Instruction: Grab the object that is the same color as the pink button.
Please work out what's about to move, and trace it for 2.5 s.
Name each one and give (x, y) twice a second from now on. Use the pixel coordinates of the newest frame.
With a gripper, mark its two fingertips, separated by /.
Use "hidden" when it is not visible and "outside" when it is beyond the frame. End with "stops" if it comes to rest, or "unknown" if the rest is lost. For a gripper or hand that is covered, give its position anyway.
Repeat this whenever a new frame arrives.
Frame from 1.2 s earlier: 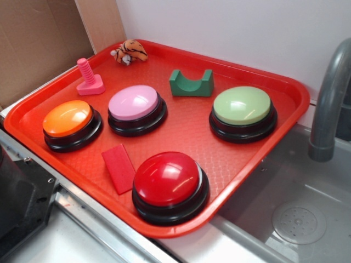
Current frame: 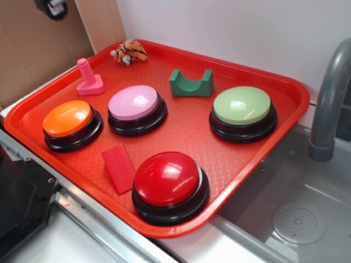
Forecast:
robot's right gripper: outside/(62, 17) (65, 30)/(79, 44) (77, 53)/(91, 68) (88, 68)/(100, 83) (89, 73)/(98, 82) (83, 67)/(92, 77)

